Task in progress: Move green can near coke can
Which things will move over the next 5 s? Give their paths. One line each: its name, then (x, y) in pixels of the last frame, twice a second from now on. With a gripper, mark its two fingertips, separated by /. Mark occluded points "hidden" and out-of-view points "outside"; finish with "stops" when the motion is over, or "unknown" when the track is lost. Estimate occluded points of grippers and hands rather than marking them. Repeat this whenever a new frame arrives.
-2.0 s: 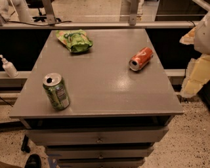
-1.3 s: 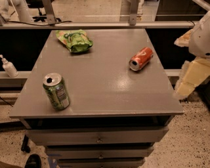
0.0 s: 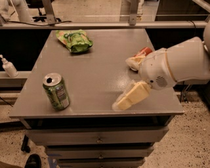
green soda can: (56, 92) (56, 92) (56, 92) (56, 92) (56, 92) (56, 92) (56, 92) (55, 92) (54, 94) (66, 87) (77, 82)
robot gripper: (114, 108)/(126, 61) (103, 112)/(117, 65) (91, 116)/(108, 70) (78, 110)/(98, 68) (61, 108)/(84, 66) (46, 113)/(71, 69) (36, 118)/(61, 73) (36, 112)/(55, 79) (39, 105)/(52, 84) (53, 97)/(65, 78) (65, 92)/(77, 72)

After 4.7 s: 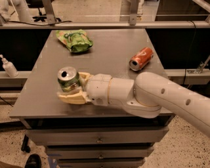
green soda can: (70, 85) (81, 80) (94, 75) (116, 66) (134, 63) (147, 61) (153, 58) (157, 58) (158, 60) (157, 61) (157, 62)
robot gripper: (58, 94)/(70, 75) (69, 90)/(81, 71) (82, 85)/(94, 66) (104, 76)/(116, 58) (121, 71)/(135, 54) (134, 67)/(149, 52) (139, 64)/(154, 50) (143, 63)/(158, 50) (144, 64)/(160, 52) (143, 65)/(159, 53) (143, 64)/(158, 53)

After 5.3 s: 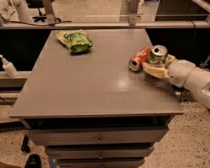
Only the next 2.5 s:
robot gripper: (143, 64)/(159, 53) (143, 65)/(159, 54) (142, 65)/(160, 53) (140, 77)/(169, 51) (147, 77)/(177, 47) (154, 76)/(184, 43)

